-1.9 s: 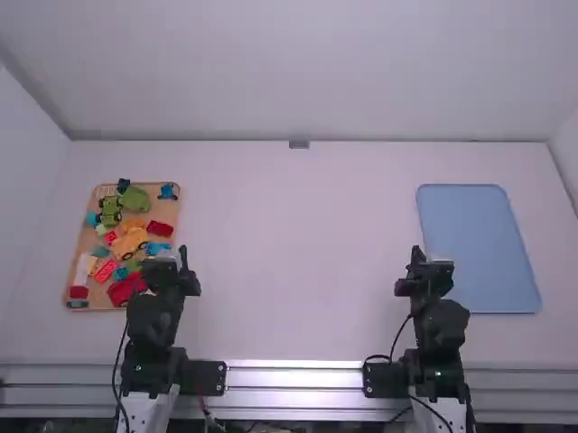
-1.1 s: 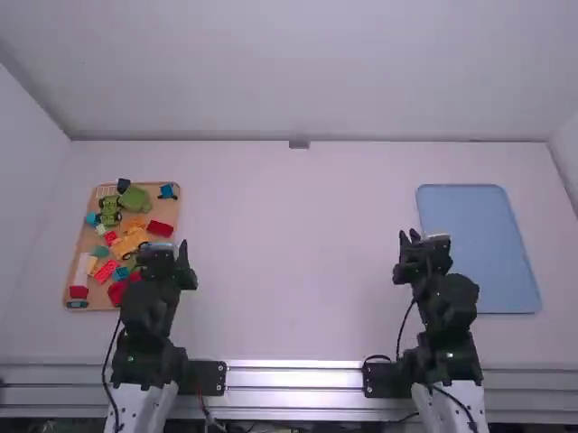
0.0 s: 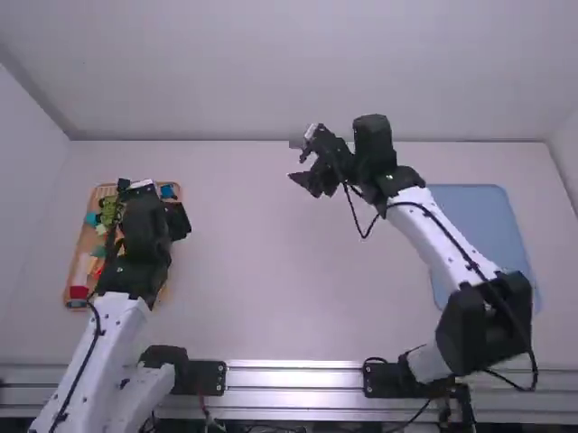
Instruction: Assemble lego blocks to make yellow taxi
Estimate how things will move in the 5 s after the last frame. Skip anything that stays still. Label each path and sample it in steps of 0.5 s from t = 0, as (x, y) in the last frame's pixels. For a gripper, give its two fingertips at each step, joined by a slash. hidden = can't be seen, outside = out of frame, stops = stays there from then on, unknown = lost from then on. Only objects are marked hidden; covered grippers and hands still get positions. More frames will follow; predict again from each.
robot's left gripper: (141, 216)/(175, 206) (122, 211)/(163, 191) (69, 230)/(109, 198) (83, 238)/(116, 208) (101, 237)/(136, 218) (108, 239)/(141, 248) (113, 238)/(132, 254) (115, 235)/(132, 253) (113, 244)/(130, 262) (116, 237)/(133, 256) (120, 242)/(136, 262)
robot's right gripper: (290, 175)/(305, 148) (269, 193)/(269, 159) (266, 195)/(264, 160) (258, 198)/(253, 162) (253, 201)/(248, 164) (253, 201)/(247, 164) (253, 199)/(247, 161) (252, 198)/(247, 160) (253, 198)/(247, 160) (251, 199)/(246, 161) (249, 200)/(243, 163)

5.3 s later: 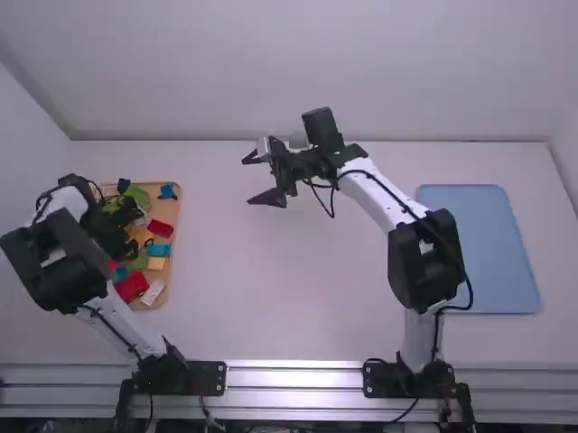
robot's left gripper: (117, 237)/(136, 257) (117, 236)/(134, 252) (120, 240)/(136, 256) (115, 247)/(132, 262) (108, 245)/(129, 261) (105, 241)/(130, 258) (110, 243)/(133, 258) (114, 247)/(136, 261) (101, 238)/(130, 251) (99, 238)/(127, 250) (112, 242)/(131, 255)

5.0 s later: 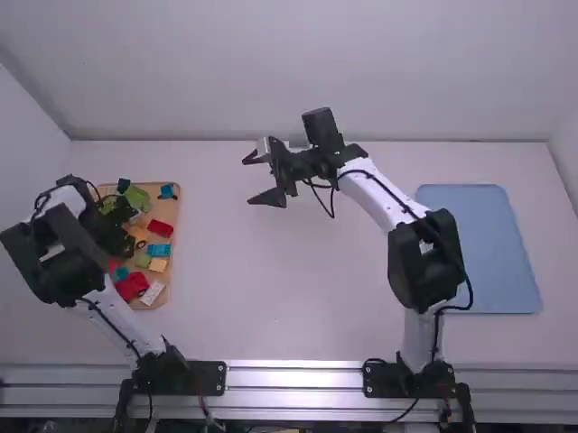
yellow wheeled lego car base: (130, 243) (130, 241) (114, 212) (185, 213) (256, 215) (300, 253) (301, 265) stops
robot's left gripper: (112, 242)/(131, 255) (116, 246)/(131, 257) (102, 228)/(119, 234) (159, 192)/(174, 202) (241, 206)/(246, 223) (289, 237)/(289, 256) (294, 253)/(296, 272) (285, 236)/(286, 269) (220, 156)/(246, 179) (148, 166)/(187, 148) (118, 189)/(143, 158)
robot's right gripper: (249, 201)/(243, 163) (249, 201)/(243, 163) (250, 200)/(244, 162) (255, 195)/(251, 158) (295, 181)/(296, 144) (316, 180)/(319, 136) (315, 181)/(318, 136) (314, 180)/(316, 135) (314, 178)/(316, 132) (310, 180)/(311, 133) (283, 185)/(282, 142)

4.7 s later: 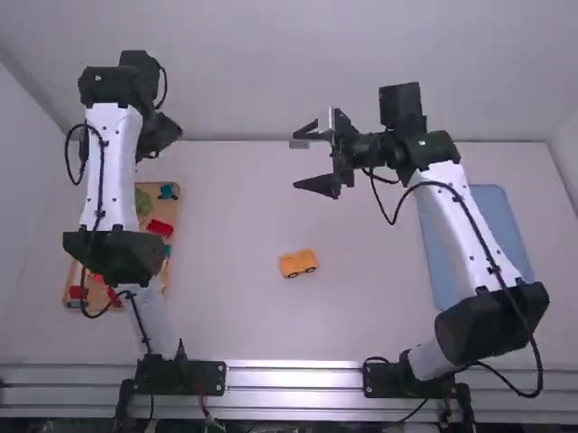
robot's left gripper: (131, 171)/(164, 144) (113, 211)/(134, 181) (103, 258)/(118, 219) (84, 295)/(87, 251) (48, 295)/(58, 252) (54, 255)/(79, 241) (76, 258)/(90, 258) (84, 265)/(95, 266) (90, 268)/(100, 269) stops
robot's right gripper: (296, 183)/(295, 137) (282, 184)/(282, 140) stops

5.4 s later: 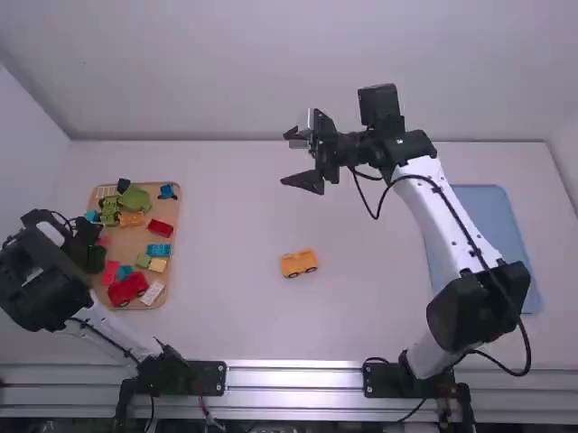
small yellow lego brick: hidden hidden hidden hidden (257, 187) (263, 189) (271, 192) (278, 195) (281, 193) (280, 194) (281, 199)
robot's left gripper: (95, 266)/(103, 267) (90, 260)/(96, 259) (95, 215)/(102, 215) (221, 180)/(227, 186) (251, 176)/(257, 181) (262, 182)/(267, 188) (270, 187)/(275, 193) (273, 188)/(278, 194) (276, 189)/(280, 194) (269, 182)/(290, 211) (272, 183)/(281, 215)
robot's right gripper: (283, 180)/(285, 137) (282, 178)/(284, 133) (278, 153)/(290, 111) (268, 158)/(283, 138) (266, 173)/(274, 147) (269, 184)/(279, 177) (273, 185)/(283, 177) (268, 193)/(279, 184) (272, 191)/(278, 188) (275, 197)/(280, 192) (279, 201)/(280, 192)

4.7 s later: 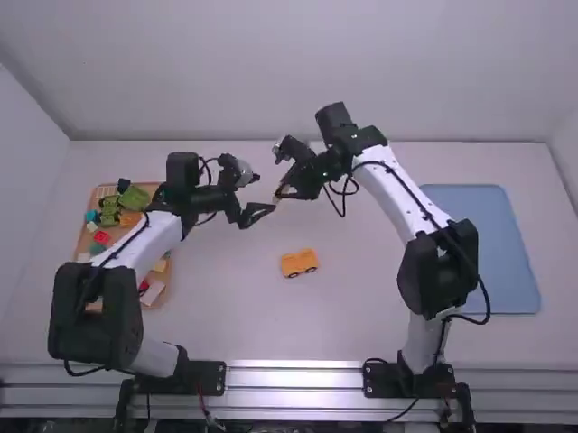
small yellow lego brick: (280, 194) (283, 204) (280, 208) (279, 207) (269, 227) (266, 246) (266, 257) stops
robot's left gripper: (260, 178)/(275, 207) (277, 194)/(283, 227) (280, 200)/(283, 224) (279, 209)/(281, 218) (257, 221)/(262, 229) (259, 245)/(261, 255) (261, 254)/(262, 263) (258, 246)/(261, 278) (261, 239)/(268, 269) (261, 245)/(273, 276) (265, 257)/(270, 270)
robot's right gripper: (277, 192)/(281, 185) (281, 206)/(281, 197) (279, 212)/(277, 202) (279, 223)/(273, 189) (296, 166)/(321, 139) (304, 183)/(337, 164) (323, 185)/(360, 170) (331, 182)/(366, 169) stops

